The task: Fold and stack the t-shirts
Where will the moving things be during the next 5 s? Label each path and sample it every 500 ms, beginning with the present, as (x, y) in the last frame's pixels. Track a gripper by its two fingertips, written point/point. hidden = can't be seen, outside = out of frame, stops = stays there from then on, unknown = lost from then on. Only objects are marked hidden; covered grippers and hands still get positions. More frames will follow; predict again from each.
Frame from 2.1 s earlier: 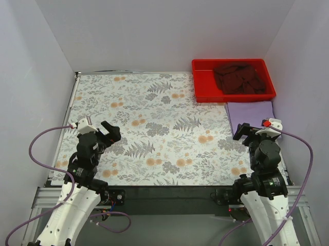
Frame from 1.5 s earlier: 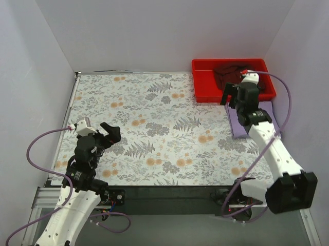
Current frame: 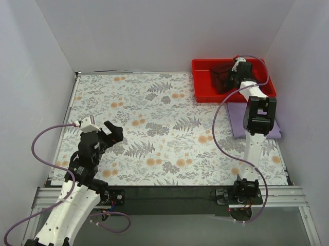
dark red t-shirt: (235, 77) (194, 58) (148, 135) (145, 139) (145, 139) (145, 139) (148, 130) (140, 123) (131, 128) (130, 137) (130, 137)
robot's left gripper: (105, 134)/(121, 127) (104, 133)/(120, 126) (104, 133)/(120, 127) (108, 135)/(124, 128) (123, 137)/(139, 131) (126, 139)/(139, 128) (135, 121)/(139, 118) (132, 92)/(134, 90) (102, 121)/(115, 111) (112, 140)/(124, 130) (116, 146)/(127, 136)
robot's right gripper: (225, 82)/(225, 82) (197, 36)/(197, 36) (188, 112)/(197, 108) (176, 151)/(184, 145) (178, 147)/(185, 142) (169, 139)/(175, 132) (172, 130)/(172, 130) (153, 114)/(153, 114) (148, 168)/(149, 160) (168, 131)/(175, 126) (164, 129)/(164, 129)

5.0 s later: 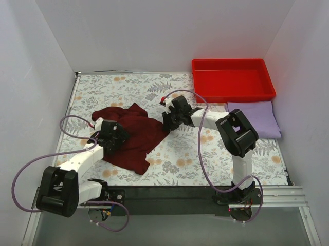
dark red t-shirt: (130, 137) (152, 124) stops
robot's left gripper: (116, 146)/(127, 136) (122, 126)/(134, 117) (129, 136)/(142, 129) (131, 130)/(144, 124) (131, 126)/(144, 120) stops
robot's right gripper: (164, 129)/(164, 129) (186, 107)/(189, 106) (183, 140)/(188, 136) (177, 139)/(181, 136) (174, 137)/(177, 134) (175, 138)/(178, 135) (176, 138)/(179, 135) (175, 139)/(175, 139) (155, 159)/(155, 159) (172, 141)/(176, 138) (174, 140)/(177, 137)

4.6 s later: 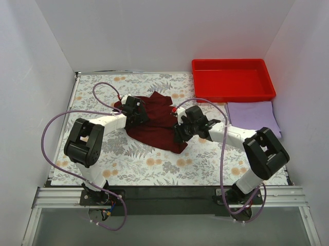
dark red t-shirt: (154, 123) (154, 123) (154, 123) (157, 123) (156, 129) (149, 128) (142, 121) stops
robot's left gripper: (131, 125)/(144, 119) (131, 125)/(145, 119) (131, 125)/(145, 119) (131, 125)/(145, 119) (131, 125)/(144, 119) (129, 128)/(142, 122) (121, 109)/(134, 104) (108, 119)/(123, 111) (106, 154)/(119, 144) (109, 160)/(118, 152) (111, 157)/(117, 152)
robot's right gripper: (173, 141)/(177, 138) (174, 140)/(177, 137) (174, 139)/(176, 137) (173, 138)/(173, 138) (146, 167)/(146, 167) (152, 169)/(155, 164) (177, 148)/(182, 145) (184, 147)/(192, 142) (188, 149)/(197, 144) (189, 151)/(198, 146) (189, 152)/(197, 147)

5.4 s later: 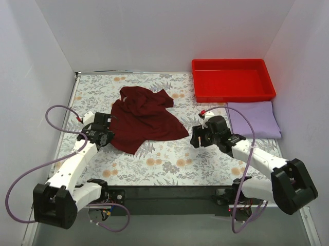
dark red t-shirt: (143, 120) (142, 118) (139, 116) (159, 119) (162, 131) (163, 129) (168, 125) (170, 124) stops
robot's left gripper: (107, 139)/(108, 138) (102, 133)/(103, 133) (99, 132)/(100, 131) (90, 132)/(90, 131) (91, 132)/(92, 131) (92, 132)/(93, 131) (105, 134)/(106, 133) (109, 134)/(111, 133) stops
robot's right gripper: (190, 142)/(200, 139) (176, 129)/(183, 127) (173, 123)/(173, 123) (179, 114)/(185, 110) (198, 137)/(203, 136) (196, 130)/(200, 130) (208, 120)/(217, 120) (209, 149)/(219, 150) (206, 152)/(214, 152) stops

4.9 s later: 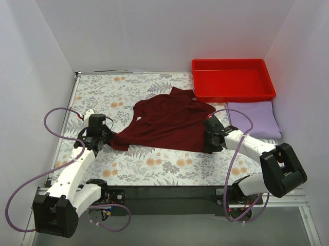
dark red t-shirt: (170, 124) (170, 124) (171, 124) (171, 124) (161, 109) (148, 89) (142, 127) (159, 149) (166, 146) (167, 147) (168, 151)
robot's left gripper: (110, 134)/(111, 133) (109, 134)/(110, 133) (109, 134)/(110, 134) (110, 135)/(111, 134) (97, 79)/(98, 78) (27, 60)/(29, 58) (20, 52)/(21, 51) (107, 92)/(108, 92) (116, 92)/(117, 91) (115, 99)/(116, 98) (114, 119)/(115, 118)
robot's right gripper: (207, 150)/(212, 150) (211, 148)/(216, 149) (213, 149)/(217, 149) (214, 148)/(214, 148) (219, 85)/(219, 85) (260, 72)/(260, 72) (259, 80)/(259, 80) (226, 108)/(226, 108) (229, 102)/(229, 102) (231, 101)/(231, 101) (231, 109)/(231, 109)

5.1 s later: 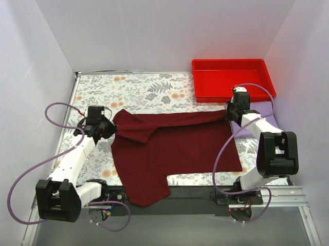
robot's left gripper: (116, 130)/(116, 129) (120, 139)/(121, 138) (121, 136)/(121, 135) (121, 138)/(122, 137) (123, 138)/(124, 137) (122, 131)/(123, 130) (122, 124)/(123, 124) (123, 126)/(124, 125) (122, 126)/(123, 126) (121, 129)/(122, 128) (124, 149)/(125, 148)
robot's right gripper: (230, 116)/(230, 116) (228, 122)/(228, 122) (228, 120)/(228, 120) (229, 123)/(230, 123) (221, 122)/(227, 123) (166, 135)/(169, 131) (145, 142)/(147, 138) (142, 145)/(144, 141) (144, 142)/(144, 142) (146, 138)/(146, 138) (155, 146)/(155, 146)

